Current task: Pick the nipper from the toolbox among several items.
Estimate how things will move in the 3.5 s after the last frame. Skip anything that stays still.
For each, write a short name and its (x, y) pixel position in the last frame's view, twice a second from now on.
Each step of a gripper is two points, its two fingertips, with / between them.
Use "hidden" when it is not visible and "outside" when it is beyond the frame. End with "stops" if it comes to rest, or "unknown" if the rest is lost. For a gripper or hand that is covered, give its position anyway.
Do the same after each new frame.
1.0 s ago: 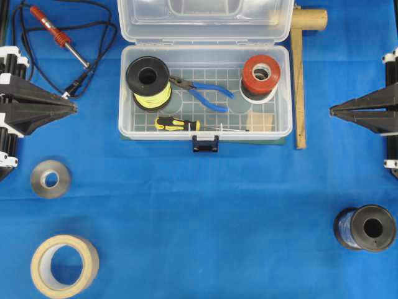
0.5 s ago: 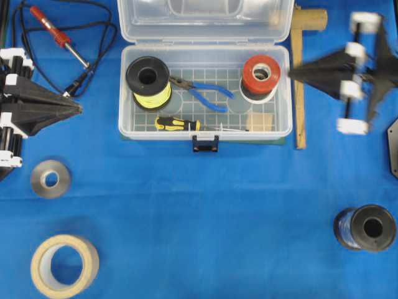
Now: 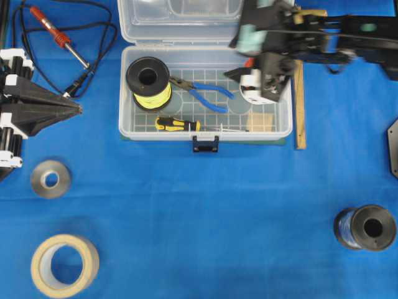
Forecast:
blue-handled nipper: (203, 93) (203, 93) (202, 91) (198, 81) (196, 73) (193, 160) (194, 188) (197, 199)
robot's right gripper: (221, 76)/(230, 42) (208, 90)/(216, 63) (207, 96)/(214, 72) (208, 84)/(210, 76) (210, 58)/(213, 48) (206, 163)/(206, 152) (209, 197)/(211, 189) (213, 203)/(217, 174)

